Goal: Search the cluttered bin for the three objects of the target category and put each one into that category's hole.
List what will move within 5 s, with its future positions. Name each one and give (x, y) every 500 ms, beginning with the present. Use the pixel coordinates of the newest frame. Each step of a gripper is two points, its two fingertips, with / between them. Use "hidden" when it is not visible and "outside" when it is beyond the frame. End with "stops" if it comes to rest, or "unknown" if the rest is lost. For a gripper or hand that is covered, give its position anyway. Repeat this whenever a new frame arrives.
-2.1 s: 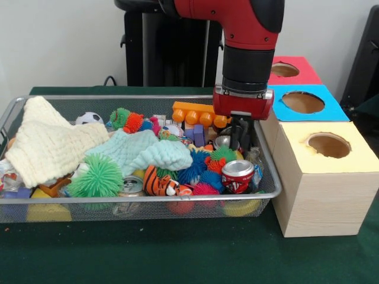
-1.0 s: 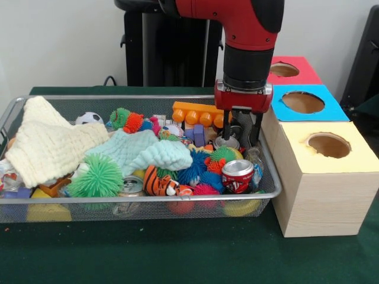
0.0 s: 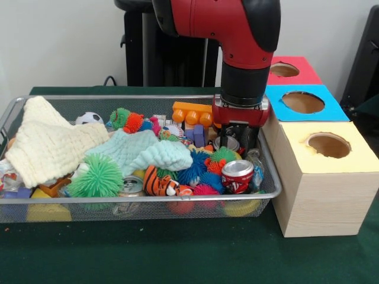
crushed clear plastic bottle: (255, 169) (255, 169) (255, 169) (255, 169) (256, 171) (258, 171) (259, 170) (256, 173) (253, 177) (250, 176) (250, 176)
crushed red soda can: (237, 177) (237, 177) (237, 177) (237, 177) (235, 178) (234, 178) (234, 178) (232, 180) (227, 182) (224, 182) (222, 182)
multicolored spiky rubber caterpillar: (213, 175) (213, 176) (213, 176) (213, 177) (212, 178) (212, 178) (211, 179) (209, 179) (207, 180) stops
gripper: (245, 154)/(225, 153) (233, 158)/(213, 157) (235, 158)/(215, 156) (243, 157)/(223, 154) (248, 155)/(227, 152) (251, 149)/(230, 146) (263, 151)/(241, 149) (267, 162)/(244, 161) (263, 169)/(239, 168) (257, 168)/(234, 167) (256, 169)/(233, 169)

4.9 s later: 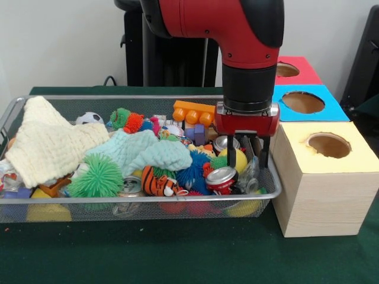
crushed clear plastic bottle: (250, 176) (248, 177) (242, 176) (238, 180) (237, 180) (245, 172) (258, 151) (263, 141) (260, 138) (256, 133) (276, 99)
crushed red soda can: (223, 182) (221, 183) (219, 182) (214, 182) (214, 182) (217, 182) stops
yellow tennis ball: (233, 162) (232, 162) (222, 152) hidden hidden hidden (235, 160) stops
multicolored spiky rubber caterpillar: (206, 180) (204, 182) (201, 185) stops
gripper: (256, 169)/(233, 168) (254, 171)/(231, 171) (249, 190)/(227, 189) (237, 202)/(228, 201) (236, 201)/(229, 201) (249, 191)/(243, 190) (260, 169)/(253, 169) (265, 163)/(258, 163) (263, 161)/(256, 162) (260, 154)/(253, 155) (282, 119)/(275, 120)

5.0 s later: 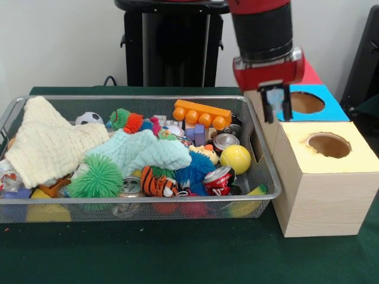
crushed clear plastic bottle: (276, 99) (297, 63) (300, 58) (300, 62) (294, 76) (287, 89) (286, 91) (291, 86) (288, 82) (288, 80) (293, 78)
gripper: (283, 119)/(275, 120) (302, 86)/(295, 87) (305, 80)/(298, 82) (304, 85)/(296, 86) (296, 103)/(289, 103) (287, 113)/(280, 113) (288, 113)/(281, 113) (294, 109)/(287, 108) (289, 106)/(283, 106) (291, 104)/(284, 103) (297, 101)/(290, 100)

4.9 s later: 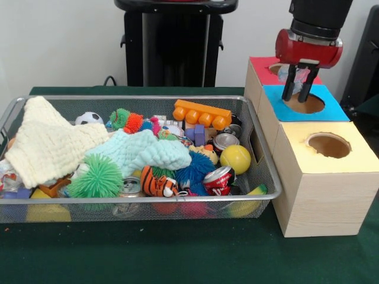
crushed clear plastic bottle: (294, 78) (292, 78) (292, 82) (298, 87) (305, 87) (311, 85) (324, 77) (322, 75) (306, 79) (302, 82) (300, 88)
gripper: (296, 102)/(289, 101) (295, 101)/(289, 101) (291, 106)/(285, 105) (297, 112)/(291, 111) (304, 112)/(298, 111) (312, 109)/(306, 108) (326, 103)/(320, 102) (322, 100)/(316, 98) (305, 101)/(298, 100) (300, 104)/(293, 103) (297, 111)/(290, 110)

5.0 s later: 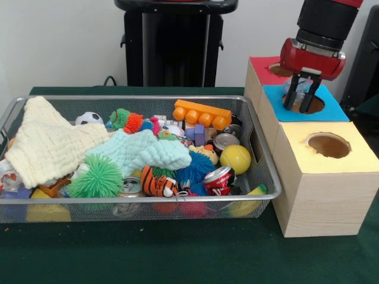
crushed clear plastic bottle: (300, 88) (304, 88) (309, 87) (308, 87) (303, 89) (306, 93) stops
gripper: (297, 111)/(290, 110) (300, 111)/(294, 110) (309, 108)/(304, 107) (307, 109)/(301, 108) (302, 113)/(295, 111) (306, 114)/(289, 110) (307, 115)/(287, 110) (308, 114)/(288, 109) (311, 111)/(290, 106) (316, 106)/(294, 101) (315, 102)/(294, 97)

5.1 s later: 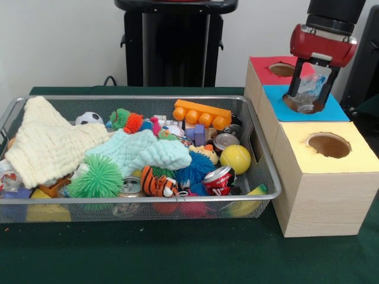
crushed clear plastic bottle: (309, 93) (306, 93) (303, 93) (301, 94) (302, 95) (305, 96) (305, 96) (306, 97) hidden hidden hidden
gripper: (315, 102)/(294, 97) (313, 102)/(292, 97) (308, 103)/(286, 97) (304, 104)/(282, 98) (304, 105)/(282, 100) (305, 110)/(284, 105) (305, 111)/(284, 105) (303, 112)/(282, 106) (302, 117)/(280, 111) (299, 122)/(276, 116) (288, 114)/(263, 109)

